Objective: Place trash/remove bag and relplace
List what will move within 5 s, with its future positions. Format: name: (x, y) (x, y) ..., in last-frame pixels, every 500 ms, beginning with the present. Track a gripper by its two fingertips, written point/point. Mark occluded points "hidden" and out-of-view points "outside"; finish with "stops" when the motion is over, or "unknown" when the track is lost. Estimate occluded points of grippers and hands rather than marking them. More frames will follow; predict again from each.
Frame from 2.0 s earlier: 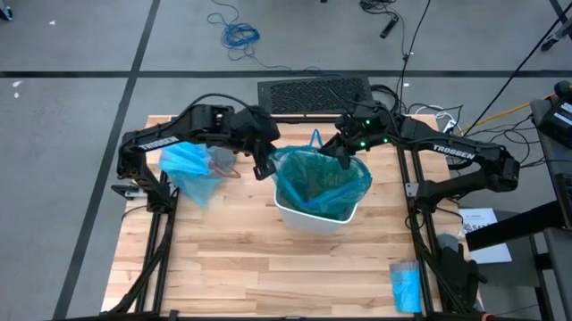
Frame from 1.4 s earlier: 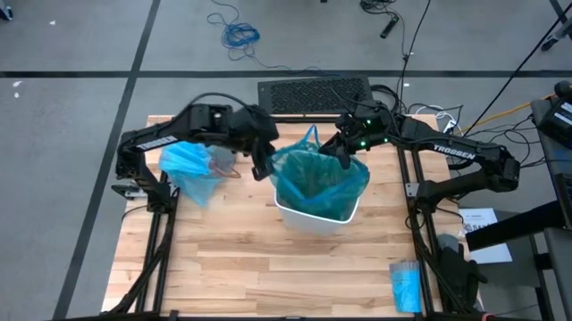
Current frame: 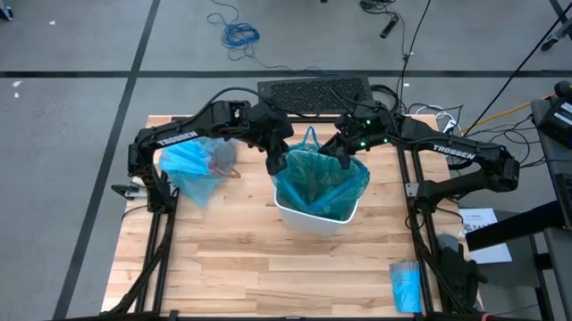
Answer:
robot's left gripper: (287, 147)/(287, 149) (288, 158)/(289, 160) (285, 155)/(286, 158) (285, 155)/(285, 158) (281, 146)/(282, 148) (285, 174)/(285, 177) (293, 182)/(293, 185) (302, 185)/(301, 189) (302, 171)/(301, 187) (303, 190)/(302, 198) (299, 209)/(299, 209)
robot's right gripper: (318, 152)/(318, 152) (321, 156)/(321, 156) (329, 149)/(329, 149) (342, 146)/(343, 141) (344, 178)/(340, 170) (342, 196)/(338, 189) (346, 205)/(345, 203) (353, 210)/(353, 210) (360, 210)/(360, 210) (362, 215)/(362, 215) (367, 224)/(367, 224)

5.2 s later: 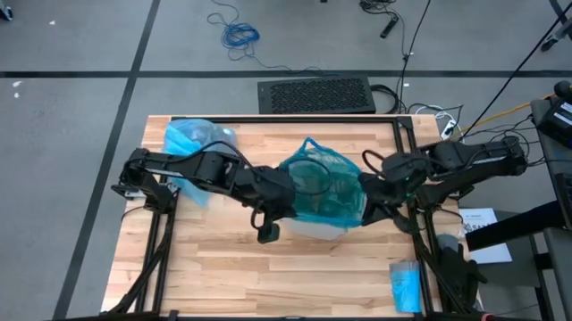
robot's left gripper: (296, 215)/(296, 215) (296, 227)/(296, 227) (298, 221)/(298, 221) (298, 215)/(298, 215) (296, 199)/(296, 199) (297, 204)/(297, 204) (294, 204)/(294, 204) (297, 210)/(297, 210) (295, 207)/(295, 207) (293, 204)/(293, 204) (292, 212)/(292, 212)
robot's right gripper: (363, 226)/(363, 226) (363, 230)/(359, 223) (370, 216)/(366, 207) (362, 219)/(359, 209) (356, 230)/(352, 221) (355, 231)/(351, 221) (358, 226)/(354, 217) (352, 225)/(348, 215) (346, 222)/(345, 219) (343, 227)/(343, 227) (341, 224)/(341, 224)

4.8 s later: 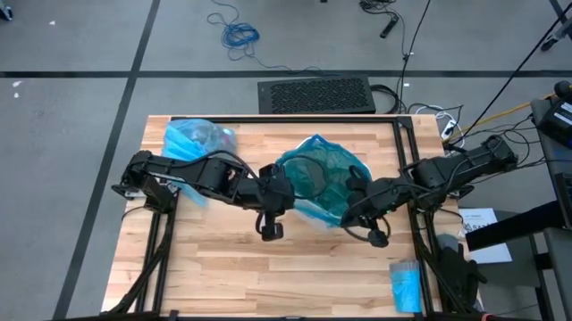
white plastic trash bin: (323, 187) (323, 185) (324, 184) (349, 174) (362, 176) (369, 177) (354, 177) (317, 176) (293, 176) (287, 178) (288, 179)
translucent teal trash bag: (322, 180) (322, 179) (323, 177) (349, 168) (362, 169) (371, 170) (359, 167) (322, 163) (294, 166) (287, 172) (288, 175)
robot's left gripper: (293, 206)/(293, 206) (295, 210)/(295, 216) (299, 205)/(301, 219) (312, 199)/(315, 213) (313, 187)/(318, 201) (314, 181)/(320, 195) (312, 182)/(318, 196) (271, 173)/(274, 189) (241, 164)/(242, 180) (242, 169)/(243, 185) (246, 171)/(247, 187)
robot's right gripper: (342, 227)/(342, 227) (341, 224)/(341, 224) (340, 223)/(340, 223) (342, 221)/(342, 221) (350, 223)/(348, 218) (363, 205)/(361, 192) (352, 201)/(353, 194) (307, 201)/(307, 201) (280, 204)/(280, 204) (276, 215)/(278, 205) (278, 214)/(281, 201)

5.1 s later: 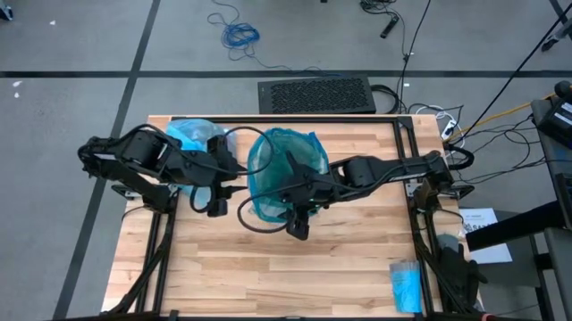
robot's left gripper: (246, 171)/(247, 187) (253, 169)/(254, 185) (268, 153)/(270, 168) (266, 133)/(269, 147) (264, 130)/(268, 143) (258, 122)/(262, 134) (250, 136)/(254, 147) (257, 150)/(260, 161) (250, 158)/(253, 169) (247, 170)/(248, 183) (259, 170)/(264, 174)
robot's right gripper: (280, 215)/(282, 202) (280, 198)/(284, 185) (296, 148)/(299, 140) (306, 132)/(308, 128) (304, 136)/(306, 132) (298, 136)/(299, 132) (298, 136)/(300, 132) (299, 134)/(300, 131) (299, 132)/(301, 129) (300, 132)/(301, 128) (315, 104)/(317, 100)

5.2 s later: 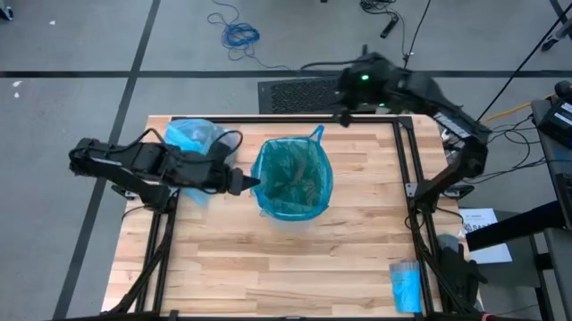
white plastic trash bin: (291, 185) (291, 185) (291, 185) (291, 185) (302, 181) (306, 173) (305, 173) (305, 176) (305, 176) (308, 174) (311, 172)
translucent teal trash bag: (291, 178) (291, 178) (291, 178) (291, 177) (303, 170) (306, 164) (304, 165) (305, 167) (305, 167) (308, 165) (311, 162)
robot's left gripper: (255, 178)/(261, 179) (264, 220)/(271, 222) (274, 240)/(281, 243) (266, 233)/(275, 236) (264, 201)/(274, 205) (270, 191)/(279, 196) (262, 182)/(270, 188) (271, 185)/(278, 188) (267, 179)/(276, 180) (275, 188)/(282, 189) (283, 194)/(284, 194)
robot's right gripper: (333, 94)/(335, 89) (334, 123)/(335, 119) (322, 131)/(321, 121) (311, 148)/(310, 138) (314, 142)/(314, 141) (323, 135)/(323, 135) (323, 137)/(324, 136) (321, 137)/(322, 133) (321, 137)/(322, 133) (321, 133)/(323, 129) (320, 129)/(321, 127)

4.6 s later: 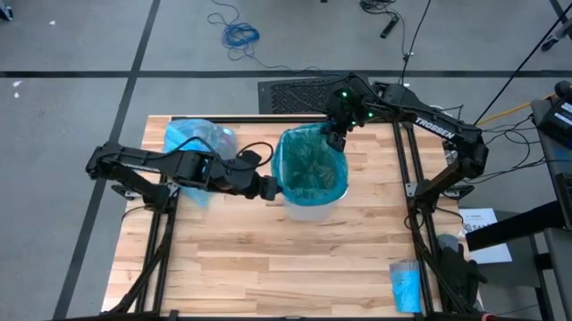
robot's left gripper: (276, 188)/(282, 189) (285, 197)/(286, 197) (293, 214)/(293, 214) (298, 213)/(298, 214) (298, 200)/(298, 200) (282, 195)/(282, 195) (283, 206)/(283, 206) (287, 222)/(290, 224) (290, 192)/(291, 195) (292, 189)/(293, 195) (286, 178)/(287, 184)
robot's right gripper: (321, 132)/(323, 128) (319, 129)/(320, 127) (319, 134)/(320, 129) (323, 137)/(324, 129) (326, 140)/(327, 132) stops

